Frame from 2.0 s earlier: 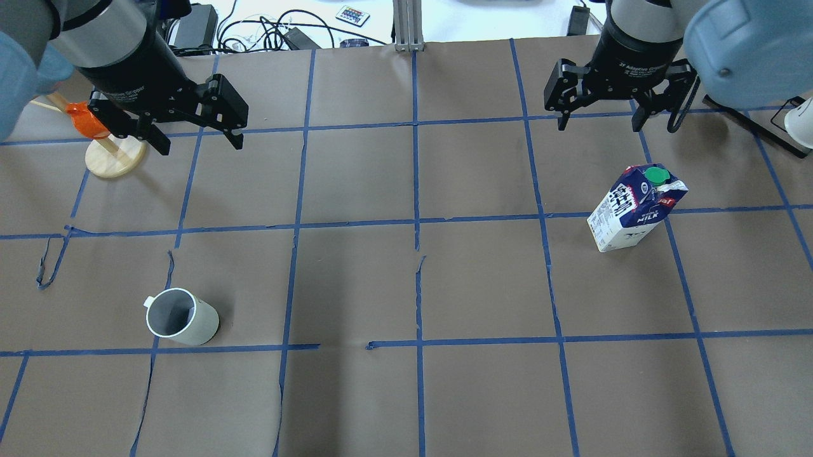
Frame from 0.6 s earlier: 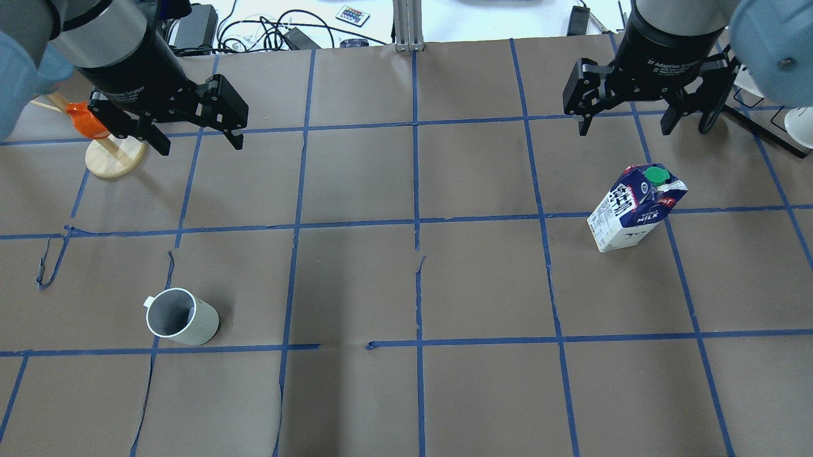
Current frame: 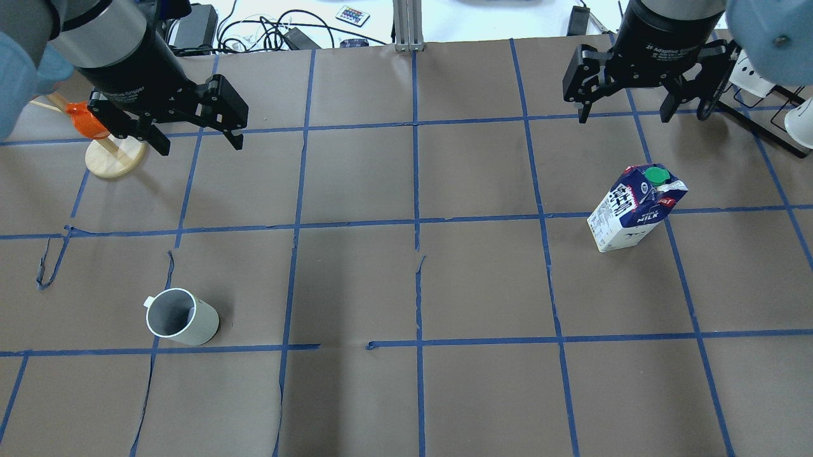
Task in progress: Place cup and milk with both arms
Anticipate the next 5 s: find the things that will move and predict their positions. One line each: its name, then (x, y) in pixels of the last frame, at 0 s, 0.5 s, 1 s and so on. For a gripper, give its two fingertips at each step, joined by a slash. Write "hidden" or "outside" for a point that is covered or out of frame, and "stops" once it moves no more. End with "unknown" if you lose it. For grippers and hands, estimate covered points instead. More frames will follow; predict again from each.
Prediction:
robot's left gripper: (171, 150)/(238, 144) (171, 150)/(238, 144) (171, 151)/(238, 144) (170, 151)/(238, 145) (172, 158)/(239, 152) (178, 188)/(242, 182) (163, 249)/(222, 240) (172, 290)/(225, 288) (175, 314)/(226, 317) (187, 325)/(214, 327) (193, 314)/(196, 314)
robot's right gripper: (584, 117)/(659, 117) (566, 104)/(637, 107) (556, 113)/(624, 117) (550, 98)/(614, 103) (560, 96)/(622, 102) (567, 107)/(629, 113) (607, 115)/(668, 116) (639, 144)/(696, 142) (633, 171)/(687, 171) (627, 184)/(680, 184) (634, 185)/(668, 185)

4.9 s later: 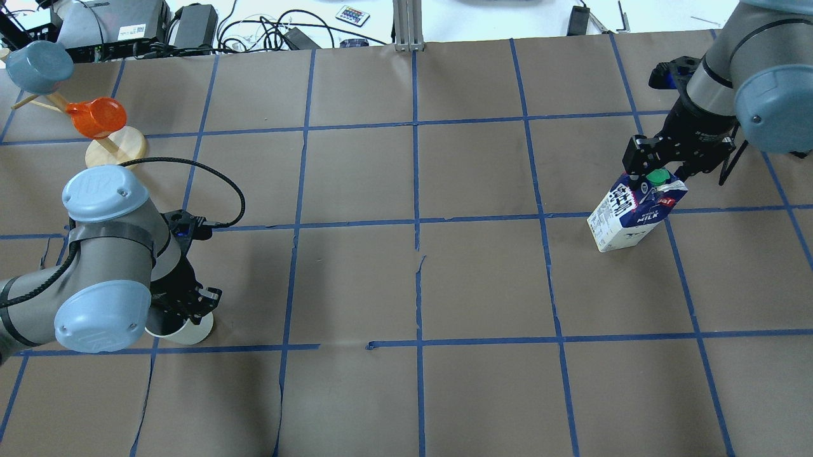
white mug: (179, 317) (194, 286) (226, 252) (300, 212) (373, 173) (405, 172) (414, 169) stops
blue and white milk carton: (635, 208) (638, 199) (637, 191) (625, 186) (614, 180) (604, 179) (591, 179) (574, 176) (529, 164) (491, 158) (478, 160)
robot's left gripper: (195, 319)/(198, 319) (193, 290)/(196, 290) (244, 247)/(247, 247) (327, 197)/(329, 196) (395, 163)/(398, 162) (429, 160)/(431, 160) (438, 165)/(444, 163) (412, 149)/(454, 135) (335, 120)/(386, 106) (257, 155)/(313, 147) (219, 174)/(280, 163)
robot's right gripper: (631, 185)/(673, 184) (641, 179)/(663, 178) (643, 166)/(665, 165) (636, 162)/(658, 162) (616, 156)/(638, 156) (604, 154)/(626, 156) (597, 154)/(619, 156) (575, 150)/(597, 152) (527, 136)/(549, 138) (486, 131)/(507, 134) (469, 136)/(490, 138)

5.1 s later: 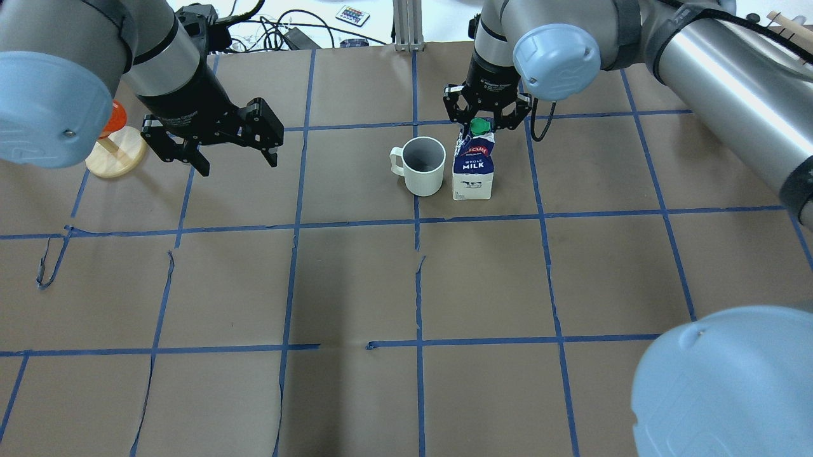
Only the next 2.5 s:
robot's right gripper: (467, 135)/(487, 138) (462, 131)/(482, 134) (456, 128)/(491, 134) (465, 114)/(517, 122) (502, 115)/(563, 119) (550, 118)/(615, 119)

